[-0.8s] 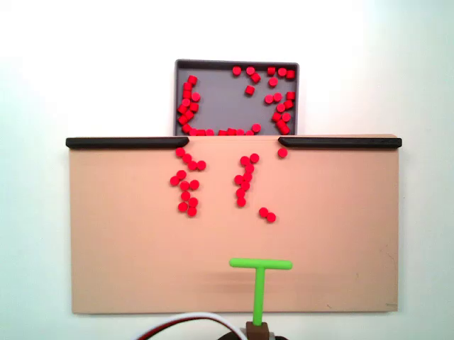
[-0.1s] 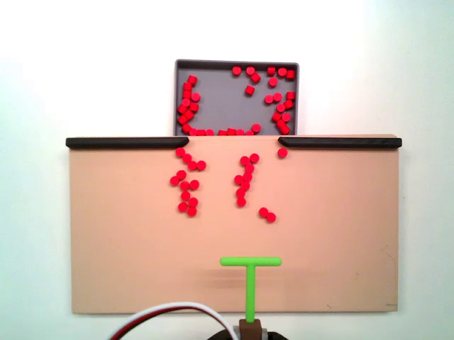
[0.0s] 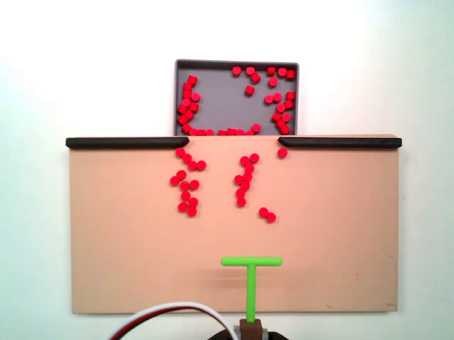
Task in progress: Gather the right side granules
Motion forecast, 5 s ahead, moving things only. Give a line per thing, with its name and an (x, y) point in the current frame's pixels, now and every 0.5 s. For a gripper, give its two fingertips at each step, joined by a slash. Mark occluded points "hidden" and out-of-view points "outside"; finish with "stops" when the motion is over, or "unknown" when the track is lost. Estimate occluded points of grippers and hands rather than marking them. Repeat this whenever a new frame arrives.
green T-shaped pusher: (251, 285) (251, 285) (251, 285) (254, 284) (262, 286) (299, 302) (315, 323) (317, 293) (316, 272) (317, 259) (313, 247)
black robot gripper: (237, 327)/(266, 329) (237, 327)/(266, 329) (237, 327)/(266, 329) (239, 326)/(268, 329) (249, 329)/(278, 330) outside outside (348, 304)/(359, 283) (347, 300)/(358, 278) (349, 286)/(359, 263) (345, 272)/(354, 249)

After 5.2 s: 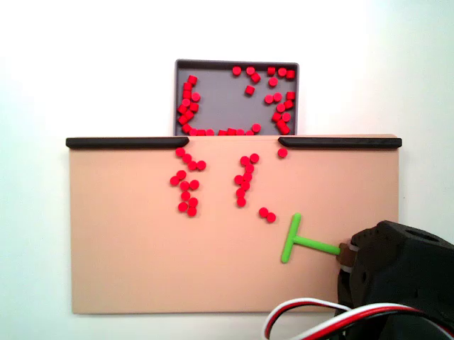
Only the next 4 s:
green T-shaped pusher: (309, 243) (299, 237) (286, 230) (275, 230) (264, 240) (253, 249) (246, 258) (240, 266) (236, 271)
red cylindrical granule: (271, 217) (271, 217) (260, 216) (249, 214) (238, 211) (226, 208) stops
red cylindrical granule: (263, 212) (263, 212) (255, 209) (247, 206) (237, 203) (228, 200) stops
red cylindrical granule: (241, 202) (241, 202) (241, 202) (238, 201) (229, 198) (220, 196) stops
red cylindrical granule: (240, 193) (240, 193) (240, 193) (238, 193) (234, 192) (230, 191) stops
red cylindrical granule: (245, 186) (245, 186) (245, 186) (243, 185) (239, 184) (234, 182) stops
red cylindrical granule: (238, 180) (238, 180) (238, 180) (237, 179) (234, 176) (231, 174) stops
black robot gripper: (341, 268)/(350, 245) (330, 261)/(339, 239) (316, 256)/(326, 233) (303, 256)/(313, 234) (291, 266)/(302, 244) (279, 276)/(291, 254) (257, 290)/(275, 276) (232, 305)/(257, 302) (217, 314)/(246, 317)

